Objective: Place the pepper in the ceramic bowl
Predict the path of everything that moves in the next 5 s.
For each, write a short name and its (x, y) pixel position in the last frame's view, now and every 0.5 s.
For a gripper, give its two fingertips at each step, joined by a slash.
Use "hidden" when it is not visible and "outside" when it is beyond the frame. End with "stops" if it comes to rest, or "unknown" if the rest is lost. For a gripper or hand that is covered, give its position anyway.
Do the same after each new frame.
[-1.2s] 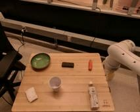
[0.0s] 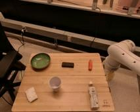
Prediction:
robot's right gripper: (109, 82)/(105, 66) (109, 82)/(105, 66) (109, 81)/(104, 66) (107, 80)/(103, 65) (105, 79)/(101, 64) (103, 78)/(99, 63) (102, 77)/(98, 63) (100, 76)/(97, 62) (99, 76)/(95, 62) (97, 76)/(93, 62) (96, 76)/(92, 62)

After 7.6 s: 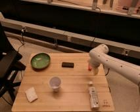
red pepper: (90, 65) (90, 65) (90, 65) (90, 65) (90, 65) (90, 65) (90, 65) (90, 64) (90, 64) (89, 63) (86, 61)
robot's right gripper: (96, 75)/(89, 63) (97, 72)/(90, 60) (97, 69)/(89, 59) (96, 69)/(88, 60) (95, 71)/(88, 62) (93, 70)/(90, 66) (92, 68)/(91, 68) (92, 67)/(92, 67) (92, 66)/(91, 66) (90, 65)/(89, 64) (86, 63)/(86, 62)

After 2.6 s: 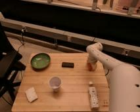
red pepper: (90, 65) (90, 65) (90, 64) (90, 64) (88, 63) (85, 61) (82, 59) (80, 58) (77, 57) (75, 56) (70, 54)
robot's right gripper: (93, 69)/(90, 67) (92, 68)/(91, 68) (92, 67)/(91, 67) (91, 66)/(91, 65) (90, 65)/(89, 64) (86, 62)/(85, 62) (84, 61)/(84, 60) (82, 60)/(81, 59) (78, 58)/(78, 58) (77, 57)/(76, 57) (73, 56)/(72, 56)

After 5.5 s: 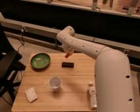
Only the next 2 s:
red pepper: (68, 54) (66, 54) (62, 54) (60, 53) (58, 53)
robot's right gripper: (71, 56)/(70, 55) (69, 55)/(68, 55) (65, 55)/(64, 55) (62, 55)/(61, 54) (60, 54)/(59, 54)

